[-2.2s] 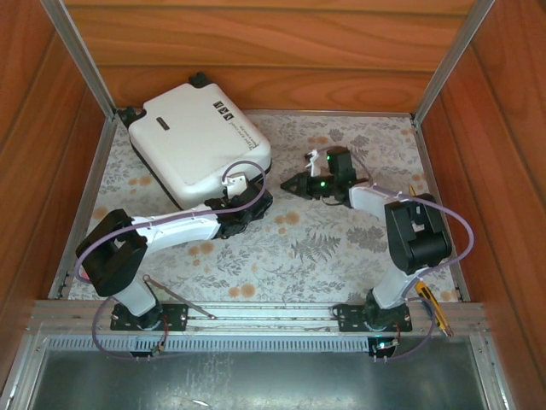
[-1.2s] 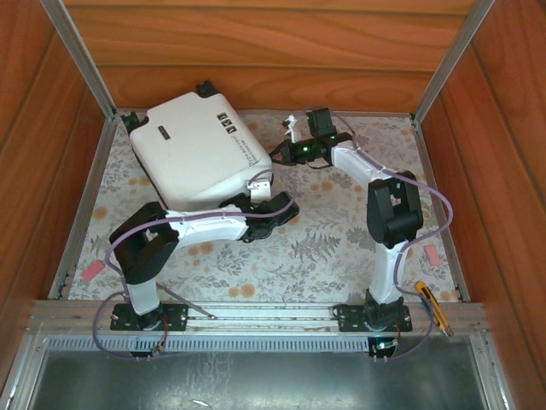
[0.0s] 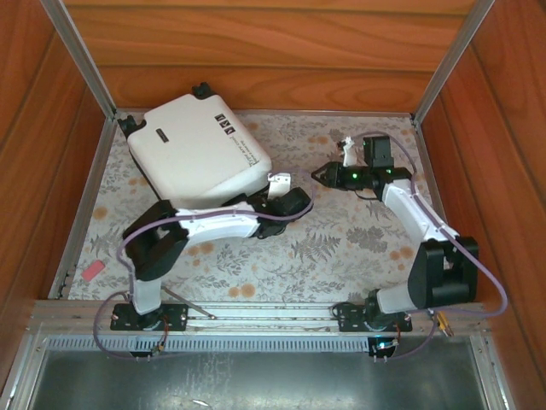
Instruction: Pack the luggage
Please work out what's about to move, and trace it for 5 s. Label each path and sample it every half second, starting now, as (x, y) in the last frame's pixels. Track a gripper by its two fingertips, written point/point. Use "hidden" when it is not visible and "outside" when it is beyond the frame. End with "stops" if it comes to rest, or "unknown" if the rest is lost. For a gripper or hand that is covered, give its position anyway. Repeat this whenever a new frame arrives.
white hard-shell suitcase: (199, 160) (199, 160) (197, 157) (193, 154) (191, 153) (190, 152) (190, 151) (188, 149) (187, 151) (189, 152) (199, 153)
robot's left gripper: (270, 197)/(287, 199) (246, 218)/(258, 230) (247, 211)/(255, 219) (232, 207)/(240, 215) (223, 201)/(230, 209) (222, 205)/(237, 222) (220, 206)/(232, 217) (216, 205)/(221, 210) (214, 211)/(218, 215) (223, 215)/(228, 218) (245, 212)/(248, 215)
robot's right gripper: (311, 175)/(319, 177) (311, 192)/(321, 192) (310, 187)/(322, 184) (308, 190)/(319, 187) (308, 187)/(319, 184) (307, 187)/(319, 185) (307, 186)/(318, 184) (307, 187)/(317, 185) (306, 183)/(317, 181) (282, 191)/(293, 185) (271, 200)/(282, 192)

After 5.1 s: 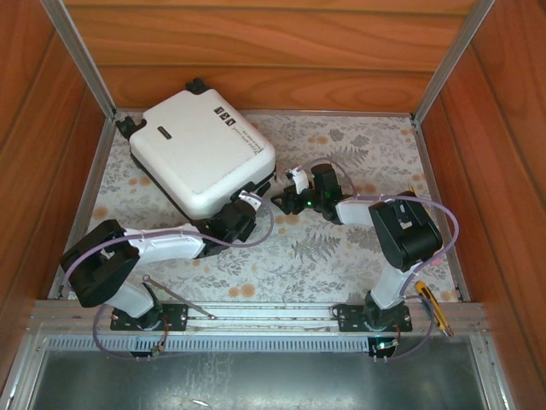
robot's left gripper: (244, 213)/(247, 216) (244, 219)/(246, 221) (243, 219)/(245, 220) (244, 220)/(244, 220) (247, 227)/(247, 227) (241, 249)/(247, 256) (232, 206)/(255, 224) (234, 203)/(244, 213) (234, 205)/(243, 215) (234, 208)/(241, 216) (239, 210)/(244, 215)
robot's right gripper: (271, 200)/(283, 191) (277, 185)/(288, 177) (274, 191)/(280, 185) (274, 185)/(276, 183) (276, 184)/(276, 184) (279, 181)/(279, 181) stops

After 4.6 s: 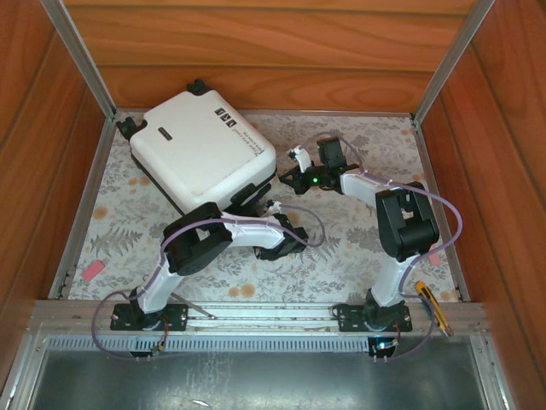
robot's left gripper: (235, 208)/(241, 215) (235, 209)/(241, 215) (238, 215)/(245, 223) (232, 212)/(242, 221) (234, 213)/(239, 219) (234, 216)/(236, 218) (238, 222)/(240, 224) (241, 246)/(244, 250) (254, 195)/(268, 207) (241, 198)/(254, 210) (241, 197)/(252, 208)
robot's right gripper: (282, 179)/(282, 179) (282, 179)/(282, 179) (282, 179)/(282, 179) (282, 179)/(282, 179) (282, 179)/(282, 179) (283, 177)/(283, 177) (282, 176)/(282, 176) (284, 154)/(284, 154) (285, 155)/(285, 155) stops

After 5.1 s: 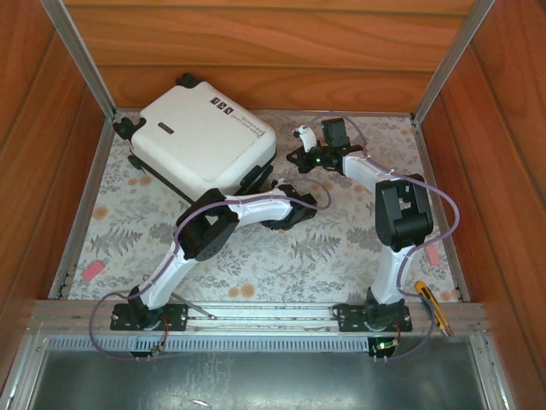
white hard-shell suitcase: (201, 146) (201, 146) (197, 137) (197, 147) (196, 157) (193, 167) stops
robot's left gripper: (241, 196)/(253, 208) (243, 196)/(253, 205) (242, 187)/(254, 196) (242, 188)/(244, 190) (233, 215)/(234, 217) (226, 238)/(227, 240) (226, 238)/(228, 241) (226, 238)/(228, 241) (227, 238)/(229, 241) (230, 238)/(231, 240) (235, 236)/(237, 238)
robot's right gripper: (287, 158)/(287, 158) (287, 159)/(287, 159) (287, 161)/(287, 161) (287, 162)/(287, 162) (287, 164)/(287, 164) (281, 197)/(288, 189) (268, 207)/(276, 194) (264, 201)/(267, 193) (265, 199)/(266, 197) (270, 188)/(271, 187) (269, 181)/(270, 179)

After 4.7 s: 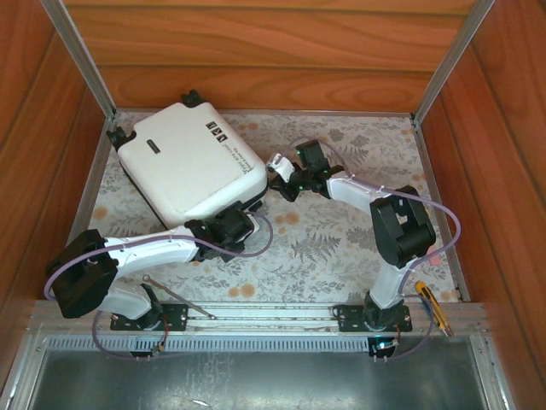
white hard-shell suitcase: (191, 168) (191, 172) (191, 175) (191, 181) (191, 187) stops
robot's left gripper: (233, 237)/(235, 240) (236, 235)/(238, 237) (237, 243)/(239, 246) (233, 252)/(235, 255) (232, 263)/(233, 266) stops
robot's right gripper: (271, 185)/(272, 183) (269, 180)/(271, 177) (293, 161)/(301, 156) (289, 192)/(295, 187) (274, 202)/(276, 193) (272, 210)/(274, 201) (272, 207)/(271, 194) (275, 213)/(270, 201) (270, 213)/(269, 206) stops

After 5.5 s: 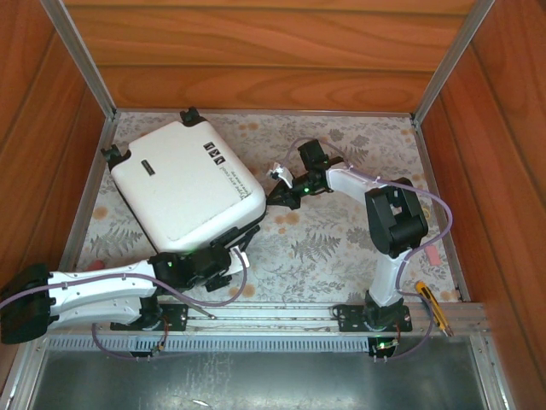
white hard-shell suitcase: (187, 189) (183, 190) (181, 189) (179, 188) (179, 187) (180, 181) (191, 160) (202, 138) (204, 134) (204, 134) (189, 139)
robot's left gripper: (232, 263)/(233, 266) (234, 261)/(235, 264) (236, 260)/(237, 263) (240, 247)/(246, 280) (181, 157)/(222, 164) (46, 243)/(57, 231) (98, 224)/(110, 207) (127, 152)/(144, 142) (125, 96)/(148, 90) (217, 118)/(236, 120) (204, 129)/(222, 129)
robot's right gripper: (265, 203)/(265, 202) (263, 199)/(263, 199) (260, 195)/(260, 195) (258, 187)/(258, 187) (258, 184)/(258, 184) (256, 181)/(256, 181) (255, 181)/(255, 181) (265, 167)/(265, 167) (265, 167)/(265, 167) (265, 168)/(265, 168) (247, 180)/(247, 180)

